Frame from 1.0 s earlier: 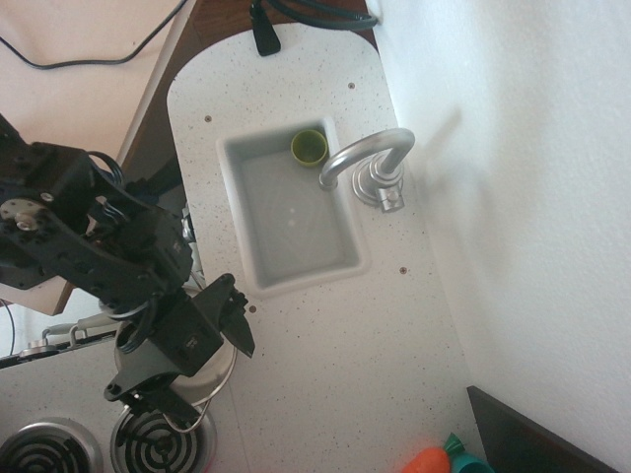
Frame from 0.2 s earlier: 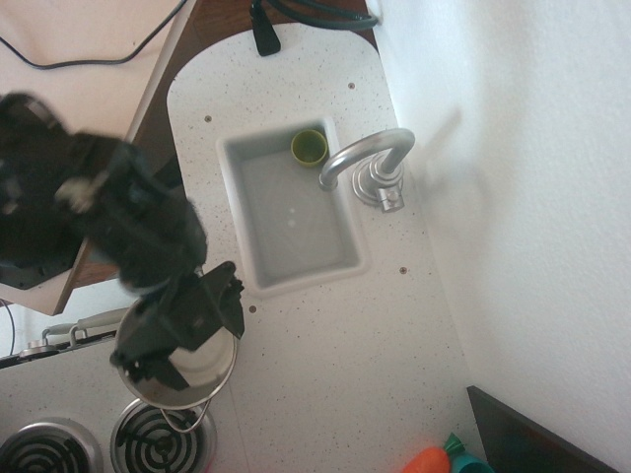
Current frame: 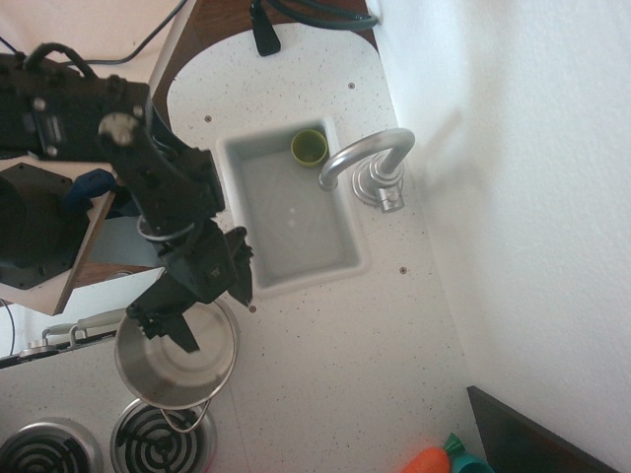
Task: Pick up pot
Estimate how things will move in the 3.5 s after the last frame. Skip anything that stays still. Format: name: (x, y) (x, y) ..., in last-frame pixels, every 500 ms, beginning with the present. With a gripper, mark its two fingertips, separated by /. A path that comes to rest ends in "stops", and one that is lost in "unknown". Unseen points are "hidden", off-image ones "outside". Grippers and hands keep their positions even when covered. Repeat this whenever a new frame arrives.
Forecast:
black robot gripper: (195, 352)/(246, 305) (192, 332)/(243, 280) (206, 319)/(247, 272) (191, 323)/(233, 274) (184, 325)/(228, 278) (178, 325)/(222, 282) (180, 321)/(215, 284) (181, 317)/(210, 286)

